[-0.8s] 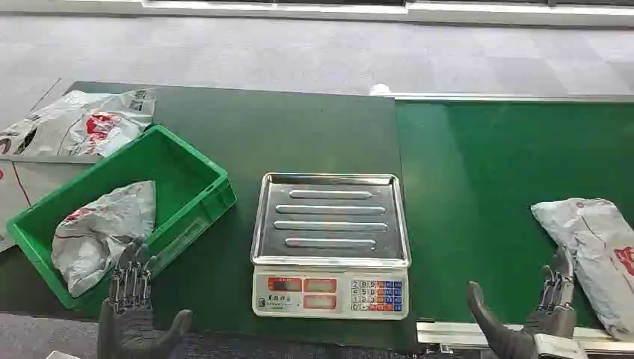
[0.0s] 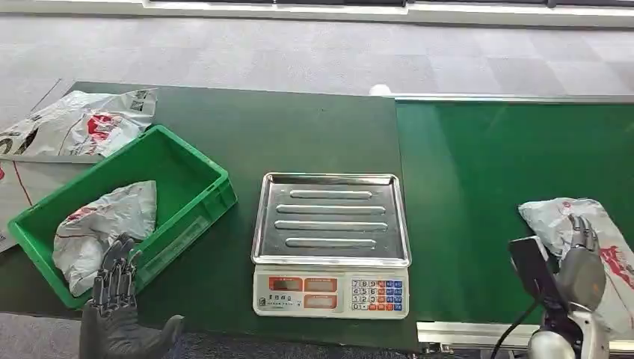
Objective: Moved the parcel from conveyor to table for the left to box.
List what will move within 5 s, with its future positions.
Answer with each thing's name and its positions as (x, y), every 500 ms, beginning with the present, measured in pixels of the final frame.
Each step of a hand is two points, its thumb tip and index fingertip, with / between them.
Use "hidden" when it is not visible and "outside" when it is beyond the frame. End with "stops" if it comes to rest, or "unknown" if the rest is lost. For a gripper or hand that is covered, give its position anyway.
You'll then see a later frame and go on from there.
white plastic parcel with red print: (584, 262) (586, 258) (580, 256) (566, 243) (516, 224) (417, 224) (317, 223) (281, 223) (287, 222) (292, 221) (294, 220)
left robot hand: (178, 319)/(138, 254) (171, 321)/(135, 258) (169, 323)/(134, 260) (167, 323)/(131, 261) (165, 322)/(127, 260) (172, 323)/(134, 259) (179, 323)/(140, 257) (199, 303)/(167, 236) (226, 269)/(207, 200) (254, 235)/(247, 165) (282, 234)/(284, 175)
right robot hand: (542, 253)/(572, 215) (568, 267)/(600, 251) (577, 271)/(605, 261) (565, 261)/(587, 247) (519, 243)/(532, 225) (436, 227)/(439, 204) (353, 211)/(346, 182) (358, 205)/(363, 172) (422, 207)/(452, 170) (486, 209)/(541, 169) (494, 217)/(556, 187)

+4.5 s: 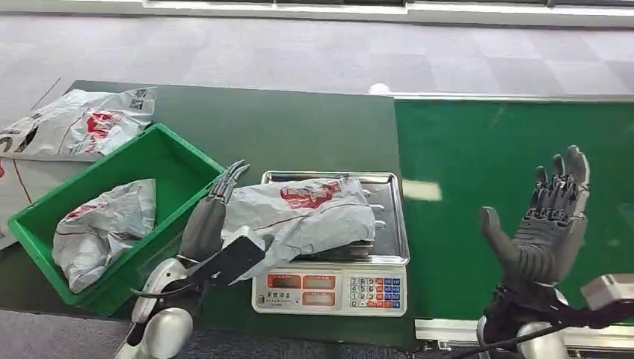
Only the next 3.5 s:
white plastic parcel with red print: (292, 221) (294, 220) (295, 219) (293, 206) (252, 138) (143, 82) (165, 147) (177, 147)
white plastic parcel with red print: hidden hidden hidden (633, 192) (630, 196) (627, 203) (623, 210) (620, 213)
left robot hand: (254, 235)/(247, 165) (282, 234)/(284, 175) (311, 232)/(322, 184) (327, 218)/(342, 180) (275, 150)/(272, 113) (167, 92)/(132, 45) (137, 140)/(83, 89) (126, 174)/(51, 122)
right robot hand: (486, 209)/(541, 169) (494, 217)/(556, 187) (502, 224)/(571, 205) (509, 230)/(586, 220) (513, 234)/(596, 225) (504, 249)/(582, 237) (483, 254)/(555, 234) (479, 268)/(551, 249)

